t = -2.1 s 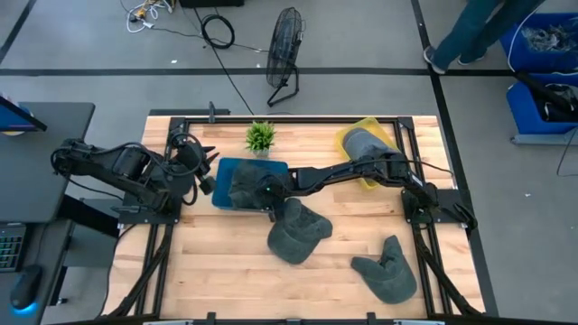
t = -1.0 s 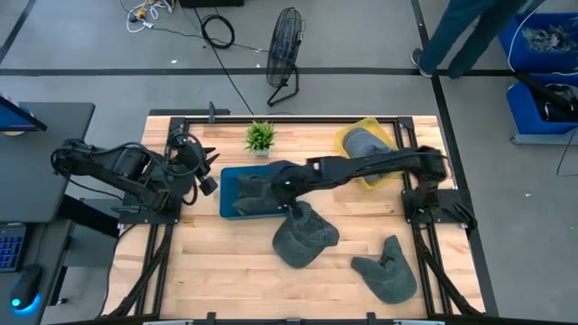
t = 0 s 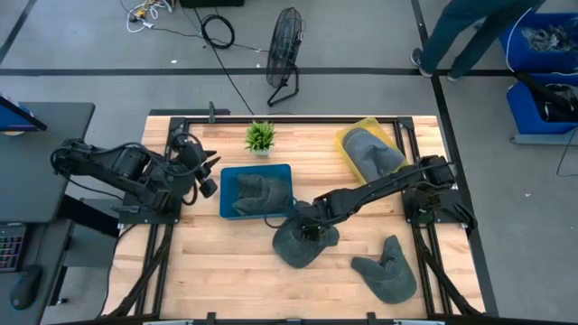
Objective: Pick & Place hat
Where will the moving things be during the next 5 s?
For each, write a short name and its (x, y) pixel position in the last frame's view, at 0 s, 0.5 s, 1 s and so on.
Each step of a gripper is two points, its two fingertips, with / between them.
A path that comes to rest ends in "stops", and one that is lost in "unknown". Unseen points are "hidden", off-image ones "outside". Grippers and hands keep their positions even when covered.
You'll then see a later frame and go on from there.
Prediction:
dark green cap: (303, 236) (310, 236) (308, 210) (291, 184) (271, 184) (266, 190) (266, 194) (264, 197) (262, 199) stops
robot's right gripper: (305, 239)/(308, 229) (311, 237)/(313, 230) (331, 225)/(331, 224) (297, 181)/(296, 181) (278, 179)/(278, 179) (262, 179)/(262, 179) (272, 192)/(271, 192) (269, 195)/(266, 194) (271, 198)/(266, 194) (311, 214)/(307, 208) (353, 263)/(351, 255)

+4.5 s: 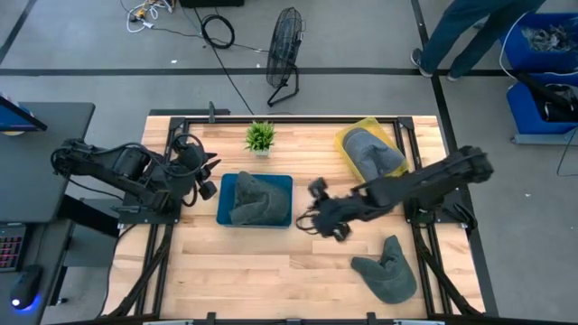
dark green cap: (387, 273) (387, 273) (387, 273) (385, 271) (371, 262) (353, 249) (318, 216) (295, 196) (291, 198) (292, 200) (283, 193)
robot's left gripper: (217, 155)/(220, 160) (217, 155)/(220, 160) (217, 155)/(220, 160) (217, 155)/(220, 160) (217, 155)/(220, 160) (218, 155)/(221, 160) (257, 186)/(258, 192) (283, 190)/(283, 202) (286, 186)/(287, 199) (285, 197)/(285, 203) (278, 198)/(278, 198)
robot's right gripper: (311, 214)/(307, 208) (353, 263)/(351, 255) (365, 273)/(364, 265) (382, 272)/(380, 265) (380, 270)/(380, 269) (349, 253)/(349, 253) (316, 212)/(316, 212) (303, 198)/(303, 198) (293, 201)/(293, 201) (292, 201)/(292, 201) (300, 196)/(298, 191)

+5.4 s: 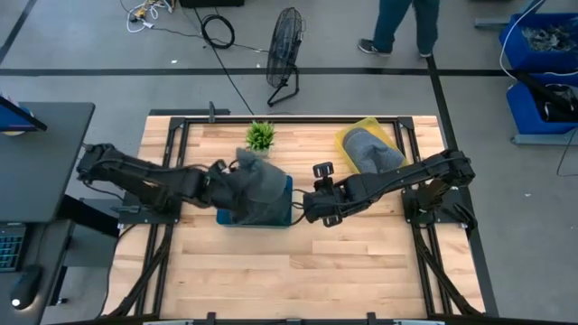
blue plastic bin: (255, 200) (255, 200) (258, 197) (259, 196) (257, 195) (256, 193) (264, 192) stops
dark green cap: (258, 178) (264, 191) stops
robot's left gripper: (248, 186)/(248, 187) (250, 203)/(251, 203) (250, 197)/(252, 199) (250, 197)/(254, 203) (250, 200)/(253, 205) (242, 194)/(246, 200) (231, 188)/(235, 194) (200, 170)/(203, 177) (225, 220)/(221, 228) (200, 190)/(196, 199) (197, 187)/(195, 196)
robot's right gripper: (317, 192)/(316, 186) (313, 191)/(312, 186) (310, 195)/(309, 189) (282, 192)/(282, 191) (280, 201)/(280, 201) (284, 202)/(284, 202) (287, 192)/(287, 192) (319, 166)/(319, 165) (331, 168)/(331, 168) (344, 167)/(344, 166) (351, 175)/(351, 174)

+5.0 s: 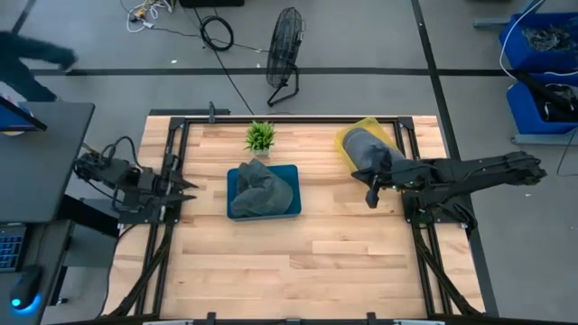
robot's left gripper: (197, 187)/(195, 196) (214, 196)/(212, 204) (223, 195)/(222, 202) (224, 190)/(224, 198) stops
robot's right gripper: (351, 175)/(351, 174) (357, 170)/(357, 170) (349, 183)/(349, 182) (348, 197)/(348, 197) (350, 200)/(350, 199) (356, 204)/(356, 204) stops

